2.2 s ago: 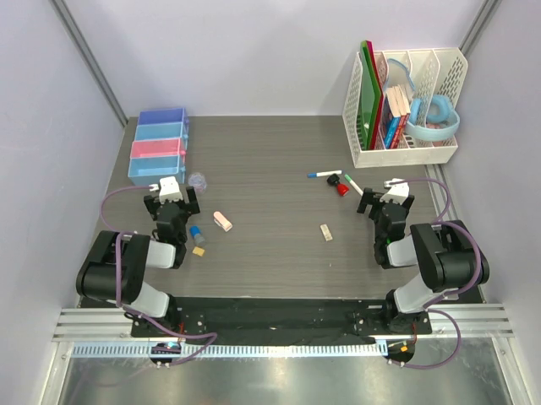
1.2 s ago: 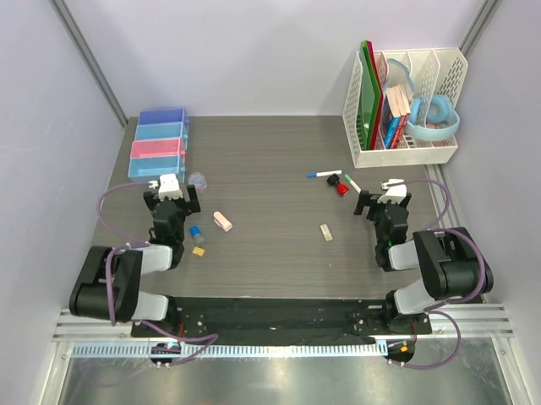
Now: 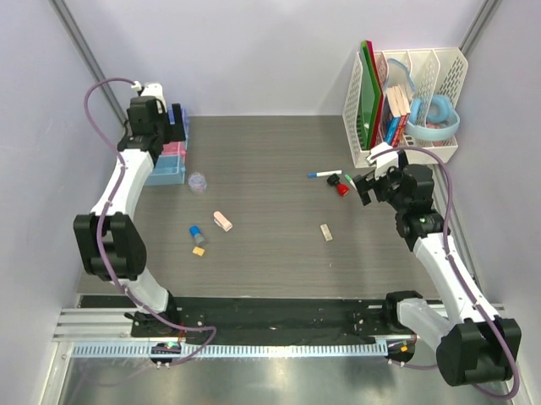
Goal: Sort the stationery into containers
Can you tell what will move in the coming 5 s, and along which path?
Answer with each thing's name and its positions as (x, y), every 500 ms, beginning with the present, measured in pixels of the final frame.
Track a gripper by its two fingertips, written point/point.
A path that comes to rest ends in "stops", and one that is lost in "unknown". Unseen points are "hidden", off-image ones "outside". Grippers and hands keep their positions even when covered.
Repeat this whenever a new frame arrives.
blue, pink and purple drawer organizer: (159, 146) (159, 146) (159, 146) (159, 146) (159, 146) (164, 146) (192, 147) (220, 149) (239, 155) (243, 157) (243, 157)
robot's left gripper: (151, 133)/(180, 130) (167, 132)/(190, 129) (172, 111)/(195, 111) (178, 114)/(200, 116) (186, 118)/(207, 121) (194, 117)/(215, 122) (221, 126)/(240, 134) (267, 151)/(282, 163) (290, 163)/(303, 177) (292, 161)/(306, 176) (246, 106)/(270, 117)
robot's right gripper: (359, 183)/(387, 166) (363, 186)/(392, 170) (367, 190)/(397, 176) (374, 190)/(404, 177) stops

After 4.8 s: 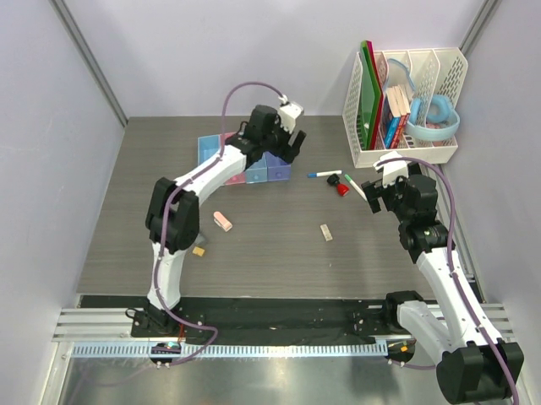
blue, pink and purple drawer organizer: (243, 157) (243, 157) (243, 157) (243, 157) (245, 158) (259, 160) stops
robot's left gripper: (279, 138)/(299, 152) (201, 105)/(226, 112) (217, 133)/(239, 139) (218, 146)/(238, 150) (222, 158)/(240, 163) (238, 160)/(256, 167) (238, 160)/(256, 167) (237, 155)/(256, 163) (226, 139)/(249, 148) (185, 167)/(211, 176) (187, 177)/(211, 187)
robot's right gripper: (374, 190)/(404, 177) (372, 190)/(403, 176) (372, 189)/(403, 175) (371, 189)/(402, 175) (371, 190)/(402, 176) (371, 190)/(401, 176) (370, 191)/(401, 177) (370, 191)/(401, 177) (366, 196)/(395, 181) stops

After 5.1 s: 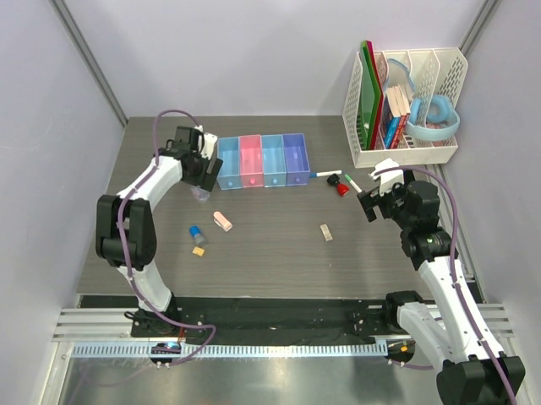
small clear plastic jar: (200, 191) (200, 191) (201, 191) (202, 191) (205, 185) (222, 170) (239, 168) (247, 169) stops
robot's left gripper: (187, 178)/(211, 187) (189, 183)/(209, 190) (193, 185)/(209, 191) (195, 185)/(209, 191) (196, 178)/(211, 184) (214, 166)/(227, 173) (232, 167)/(242, 176) (238, 163)/(248, 173) stops
robot's right gripper: (365, 198)/(394, 182) (365, 198)/(393, 182) (365, 198)/(393, 182) (364, 199)/(393, 182) (350, 182)/(378, 163) (325, 178)/(340, 160) (297, 153)/(294, 149) (266, 166)/(260, 173) (256, 170)/(251, 180) (253, 176)/(247, 184) (257, 172)/(251, 180)

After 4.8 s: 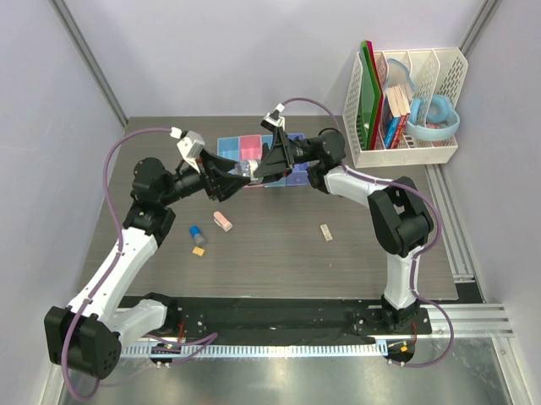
small clear plastic jar: (247, 170) (247, 170) (247, 170) (247, 170) (248, 171) (250, 168) (273, 142) (296, 121) (304, 138) hidden hidden
robot's left gripper: (240, 164)/(249, 177) (240, 165)/(249, 177) (240, 163)/(249, 176) (240, 163)/(249, 177) (238, 165)/(249, 183) (231, 174)/(249, 196) (220, 177)/(241, 197) (212, 183)/(235, 202) (194, 194)/(219, 207) (175, 184)/(201, 188) (172, 187)/(197, 187)
robot's right gripper: (255, 175)/(249, 183) (259, 171)/(252, 179) (257, 170)/(252, 177) (257, 170)/(252, 176) (257, 172)/(253, 177) (262, 168)/(256, 172) (284, 146)/(279, 146) (296, 126)/(307, 124) (307, 148)/(321, 140) (301, 146)/(314, 134) (294, 144)/(307, 131)

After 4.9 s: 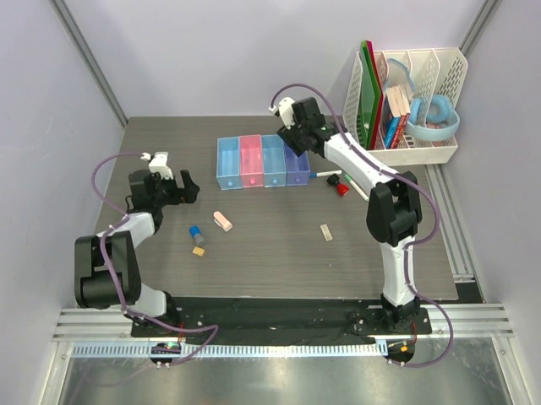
robot's left gripper: (173, 187)/(198, 187) (169, 190)/(194, 190) (166, 189)/(192, 189) (166, 189)/(192, 189) (166, 189)/(192, 189) (167, 190)/(192, 190) (175, 192)/(200, 196) (149, 185)/(177, 183) (144, 187)/(172, 183) stops
robot's right gripper: (296, 147)/(309, 134) (284, 146)/(297, 134) (272, 150)/(283, 136) (273, 155)/(283, 141) (272, 155)/(283, 141) (272, 152)/(286, 134) (274, 160)/(288, 141) (239, 210)/(249, 191) (223, 219)/(232, 203) (217, 228)/(225, 214) (221, 226)/(224, 219)

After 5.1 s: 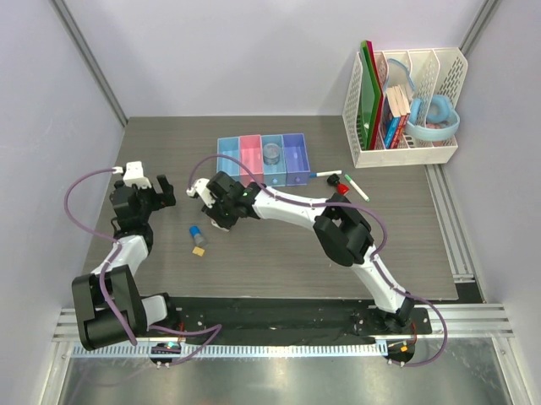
small pink stapler: (221, 222) (220, 218) hidden hidden (270, 158) (271, 158) (271, 161) (272, 165) hidden hidden (274, 167)
robot's left gripper: (142, 189)/(170, 185) (142, 189)/(170, 185) (142, 189)/(170, 185) (144, 189)/(172, 185) (145, 189)/(173, 186) (146, 189)/(173, 186) (146, 190)/(173, 186) (146, 190)/(174, 187) (146, 190)/(174, 187) (149, 190)/(176, 188) (171, 179)/(194, 183)
robot's right gripper: (221, 225)/(224, 219) (223, 221)/(226, 215) (229, 200)/(233, 194) (270, 150)/(274, 145) (268, 154)/(272, 149) (274, 159)/(278, 154) (273, 162)/(276, 157) (272, 170)/(275, 165) (271, 171)/(276, 163) (275, 167)/(280, 159) (298, 163)/(310, 148)

